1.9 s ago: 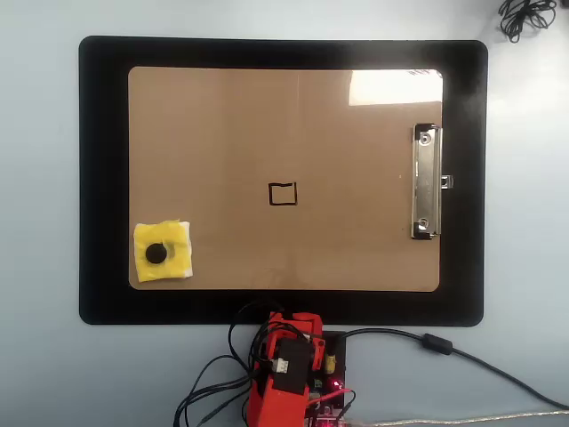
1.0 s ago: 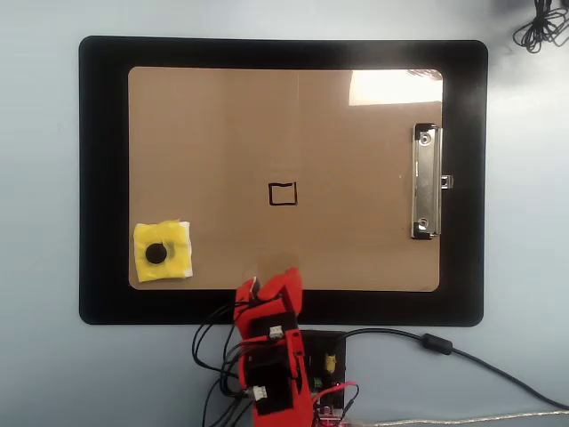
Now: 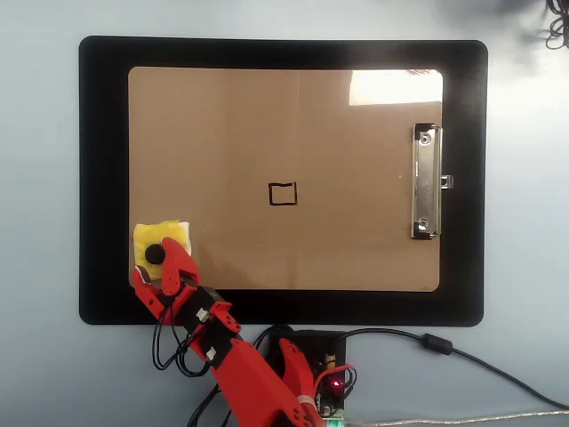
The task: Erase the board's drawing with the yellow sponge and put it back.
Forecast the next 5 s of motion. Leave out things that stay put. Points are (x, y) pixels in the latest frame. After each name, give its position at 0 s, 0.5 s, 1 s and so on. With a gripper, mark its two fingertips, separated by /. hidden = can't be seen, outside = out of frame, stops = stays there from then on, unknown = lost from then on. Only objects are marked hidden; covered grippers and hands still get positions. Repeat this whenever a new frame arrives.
yellow sponge with black knob: (163, 252) (163, 252) (163, 252) (170, 251) (206, 245) (266, 229) (280, 215) (287, 215) (286, 179) (274, 185) (271, 222)
red robot gripper: (137, 269)/(166, 238) (144, 263)/(173, 236) (142, 258)/(172, 230) (150, 254)/(170, 234) (187, 244)/(211, 229) (252, 219)/(280, 216) (267, 204)/(293, 204) (275, 206)/(301, 206) (274, 167)/(300, 168) (260, 174)/(287, 173) (258, 212)/(284, 210)

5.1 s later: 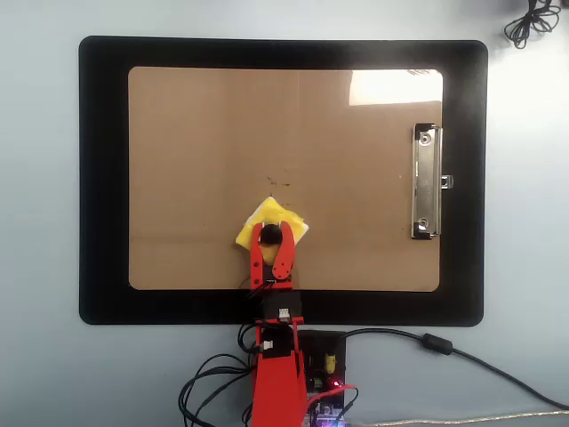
yellow sponge with black knob: (272, 234) (286, 221) (291, 175) (275, 170) (270, 179) (238, 190) (165, 241) (136, 266) (156, 271) (159, 270) (161, 269)
red robot gripper: (259, 224)/(284, 222) (274, 211)/(300, 211) (279, 163)/(305, 164) (263, 159)/(288, 158) (256, 169)/(282, 167) (222, 183)/(248, 176) (145, 243)/(168, 223) (117, 273)/(134, 248) (136, 278)/(153, 254) (134, 275)/(156, 248) (131, 268)/(163, 237)

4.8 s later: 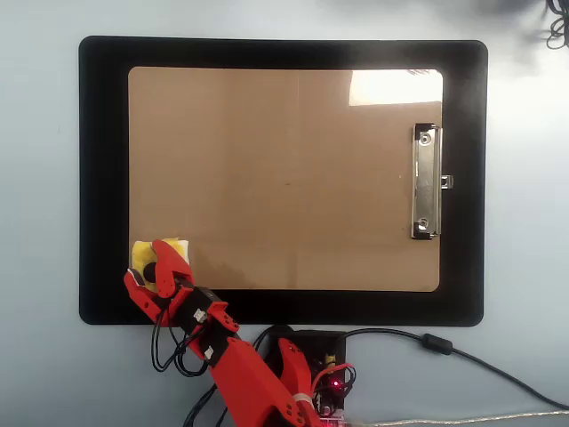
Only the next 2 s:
red robot gripper: (129, 271)/(156, 240) (133, 262)/(172, 233) (238, 297)/(275, 287) (269, 312)/(291, 311) (272, 314)/(290, 314)

